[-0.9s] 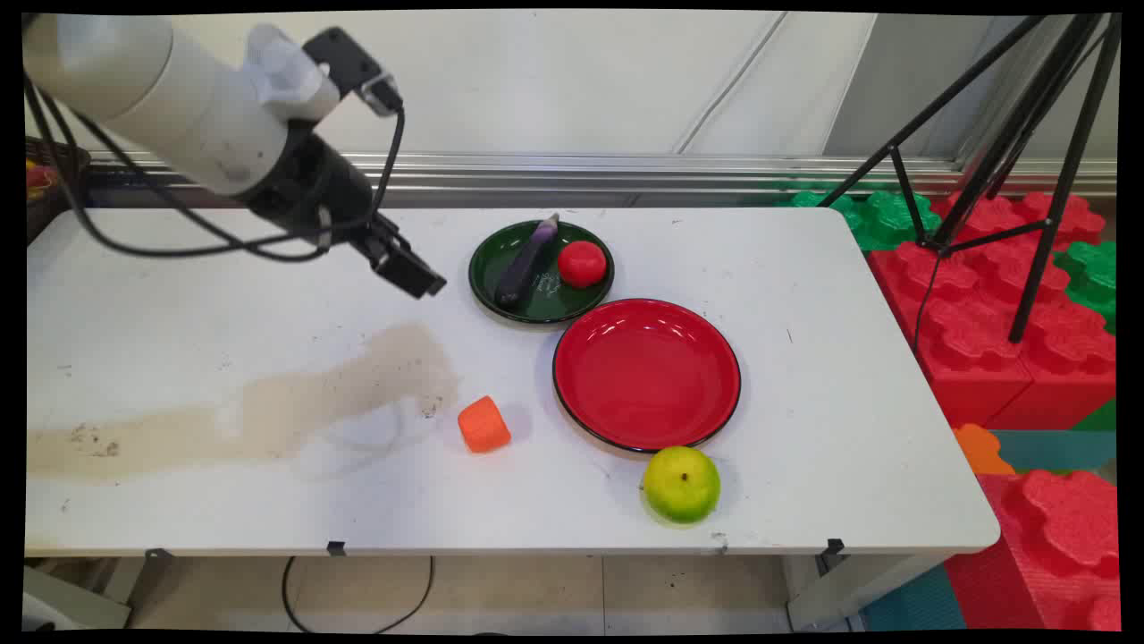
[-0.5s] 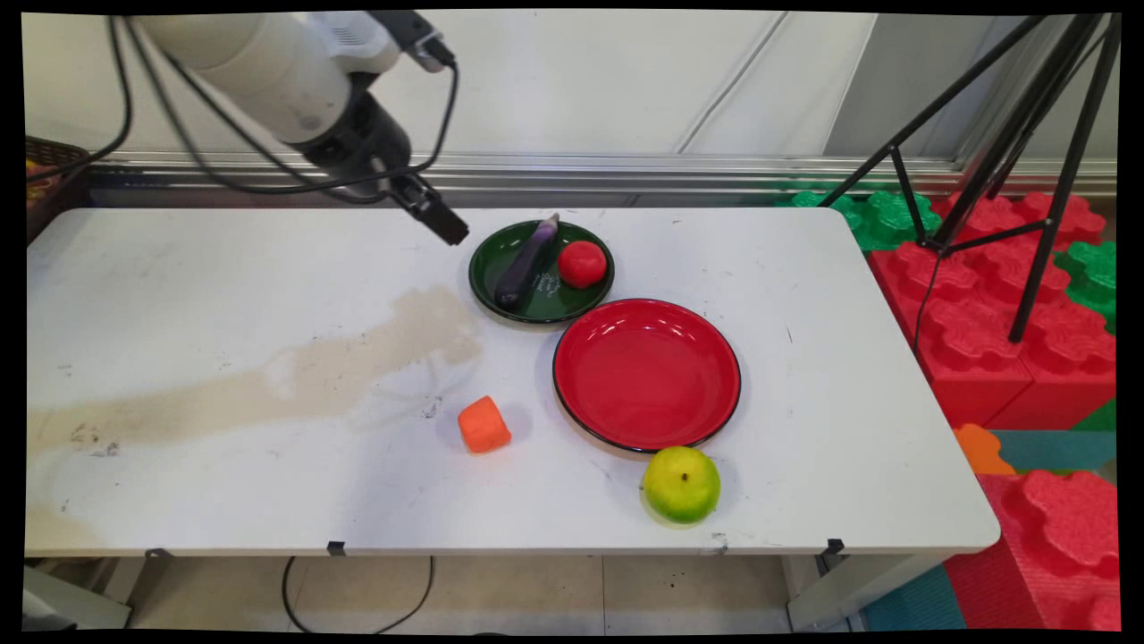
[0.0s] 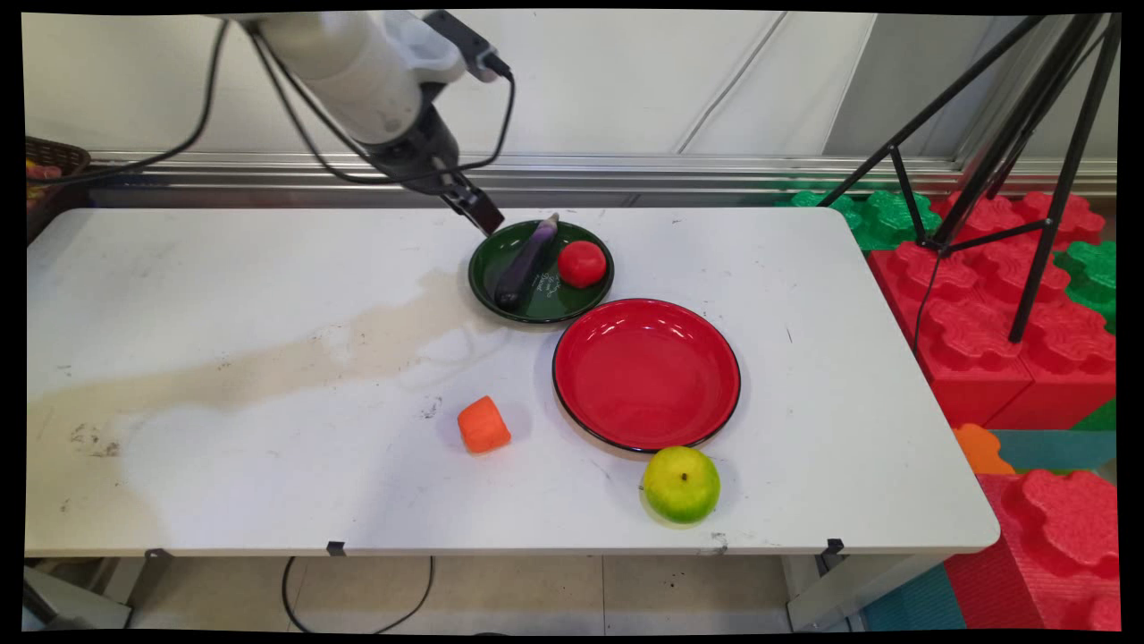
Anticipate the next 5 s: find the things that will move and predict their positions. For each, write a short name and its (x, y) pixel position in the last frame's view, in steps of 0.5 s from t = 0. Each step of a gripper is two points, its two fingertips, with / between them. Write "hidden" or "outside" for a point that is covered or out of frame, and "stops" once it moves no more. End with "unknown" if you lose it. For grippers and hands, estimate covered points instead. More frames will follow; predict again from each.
purple eggplant: (524, 265) (524, 265) (524, 265) (524, 265) (520, 251) (516, 233) (507, 219) (459, 226) (410, 233) (386, 264) (381, 296)
black robot gripper: (490, 233)/(500, 220) (523, 248)/(517, 233) (546, 264)/(515, 248) (555, 275)/(510, 261) (551, 262)/(508, 248) (544, 242)/(507, 229) (532, 227)/(500, 214) (484, 235)/(451, 221) (437, 244)/(403, 228) (413, 275)/(377, 260) (408, 304)/(372, 291)

